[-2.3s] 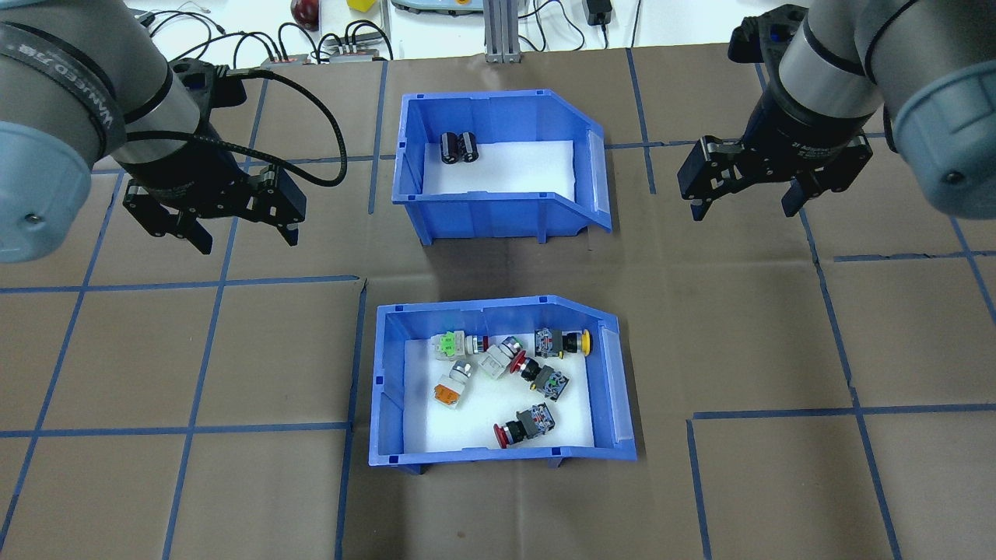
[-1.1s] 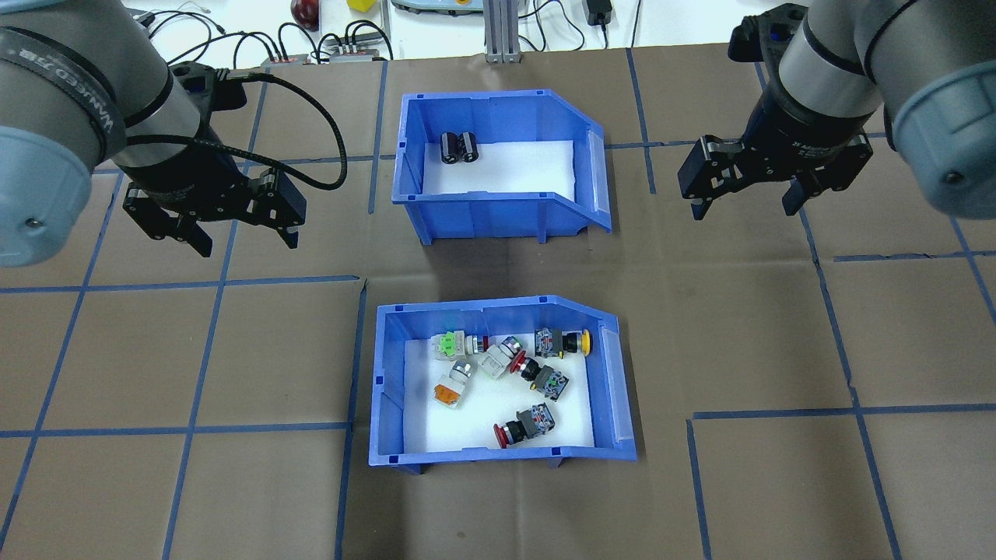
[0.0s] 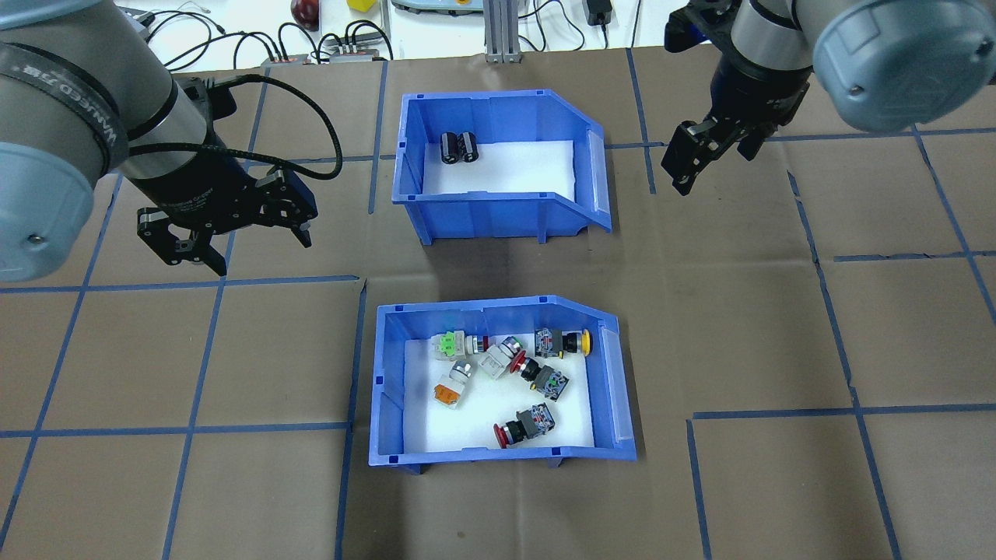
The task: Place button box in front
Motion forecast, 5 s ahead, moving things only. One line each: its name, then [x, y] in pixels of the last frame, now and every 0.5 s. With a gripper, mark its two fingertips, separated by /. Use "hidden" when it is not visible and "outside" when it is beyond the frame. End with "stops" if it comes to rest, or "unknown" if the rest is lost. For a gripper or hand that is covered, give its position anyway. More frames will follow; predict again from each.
blue bin with push buttons: [501, 381] [501, 381] [501, 381] [501, 381] [501, 381] [501, 381] [501, 381] [501, 381] [500, 392] [484, 369] [447, 323]
blue bin with black capacitors: [501, 166] [501, 166] [501, 166] [501, 166] [501, 166] [501, 166] [501, 166] [501, 159] [516, 134] [577, 104] [654, 84]
robot's left gripper: [227, 266]/[303, 242] [242, 327]/[306, 273] [305, 442]/[343, 366] [389, 523]/[410, 442] [415, 513]/[432, 435] [431, 520]/[446, 443] [438, 517]/[451, 445] [464, 494]/[470, 453] [470, 474]/[470, 474] [462, 453]/[462, 453] [392, 385]/[392, 385]
robot's right gripper: [681, 187]/[743, 156] [628, 168]/[657, 117] [554, 159]/[567, 105] [483, 168]/[489, 116] [474, 191]/[476, 142] [478, 212]/[479, 164] [477, 201]/[477, 186] [474, 198]/[474, 194] [485, 175]/[485, 170] [555, 135]/[554, 131] [635, 113]/[634, 110]

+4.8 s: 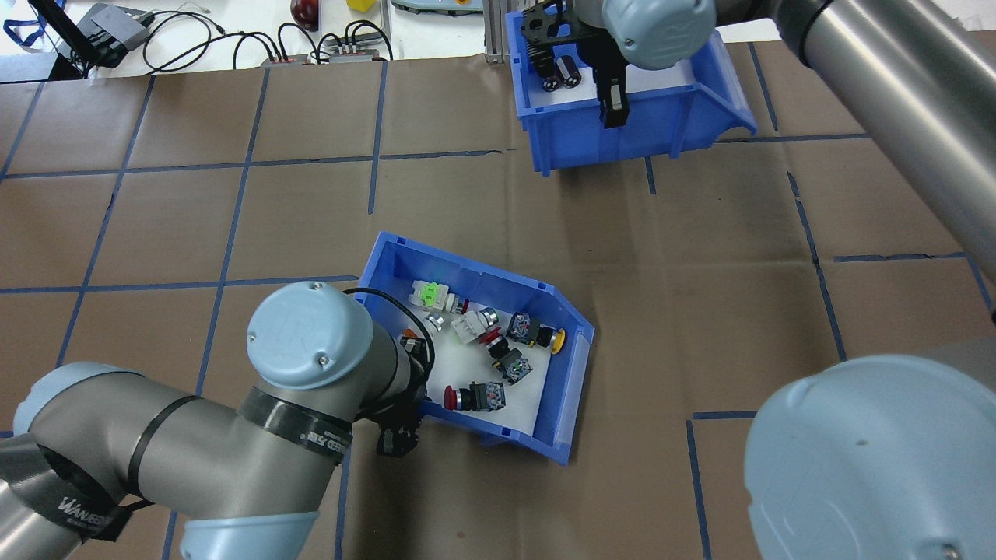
blue bin with push buttons: [472, 347] [404, 280] [405, 205] [440, 169] [478, 155] [507, 144] [528, 144] [534, 149] [530, 161] [528, 170] [528, 171]
blue bin with black capacitors: [624, 84] [708, 85] [773, 115] [806, 151] [815, 170] [818, 177] [819, 179] [819, 182] [819, 195] [826, 220] [819, 263]
robot's left gripper: [422, 408]/[422, 408] [351, 340]/[351, 340] [361, 258]/[361, 258] [414, 216]/[414, 216] [464, 188]/[464, 188] [494, 178]/[494, 178] [509, 186]/[509, 186] [512, 192]/[512, 190] [510, 218]/[508, 189] [503, 227]/[501, 177] [475, 227]/[480, 173]
robot's right gripper: [607, 118]/[607, 115] [700, 113]/[698, 110] [782, 147]/[781, 144] [821, 194]/[819, 190] [837, 219]/[835, 215] [835, 228]/[834, 224] [837, 228]/[835, 224] [836, 230]/[834, 225] [833, 239]/[832, 235] [829, 274]/[828, 270] [818, 321]/[817, 316]

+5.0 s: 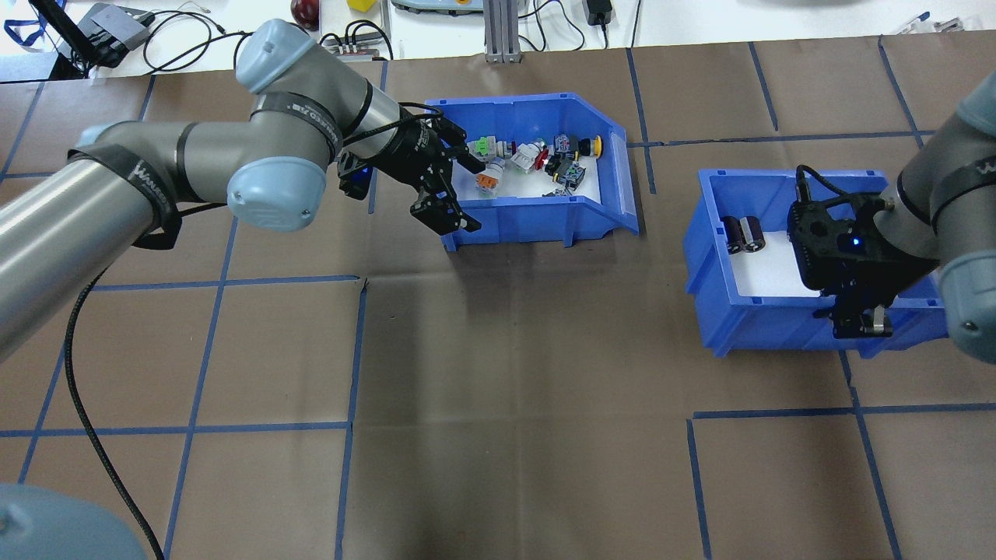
blue bin with black capacitors: [820, 260] [801, 296] [758, 322] [693, 335] [624, 346] [590, 357] [576, 367] stops
robot's left gripper: [479, 226]/[482, 173] [423, 227]/[452, 169] [323, 233]/[390, 195] [237, 206]/[313, 199] [222, 188]/[296, 192] [227, 147]/[305, 152] [236, 163]/[313, 168] [240, 179]/[315, 185] [247, 184]/[320, 189] stops
robot's right gripper: [820, 317]/[818, 312] [799, 359]/[798, 354] [742, 385]/[742, 380] [670, 406]/[670, 400] [593, 422]/[594, 416] [557, 433]/[557, 427] [550, 460]/[550, 418] [551, 470]/[547, 394] [563, 423]/[564, 344] [642, 377]/[656, 297] [705, 304]/[740, 235]

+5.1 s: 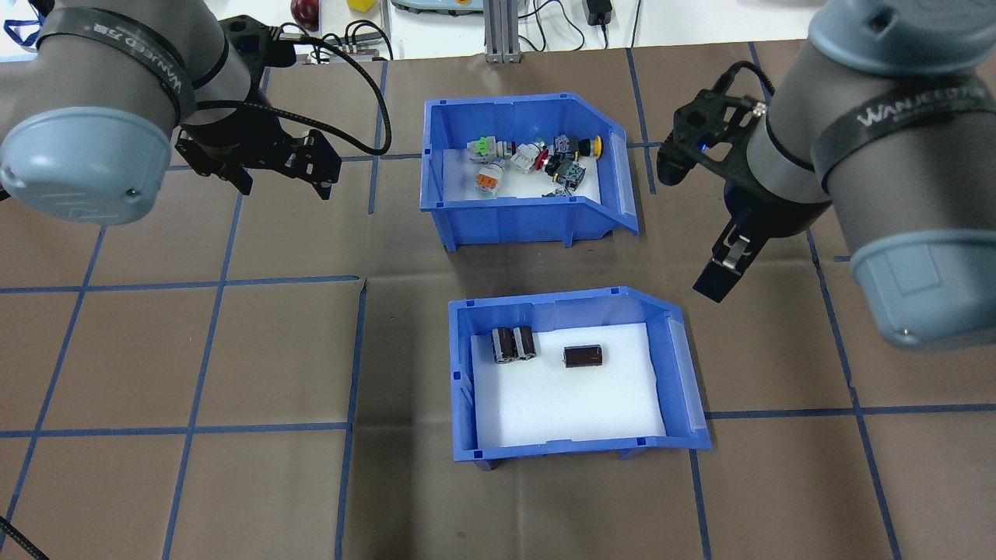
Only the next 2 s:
robot's right gripper: [706, 284]/[748, 220] [684, 165]/[762, 139] [718, 136]/[804, 137] [706, 160]/[793, 167] [697, 169]/[783, 175]

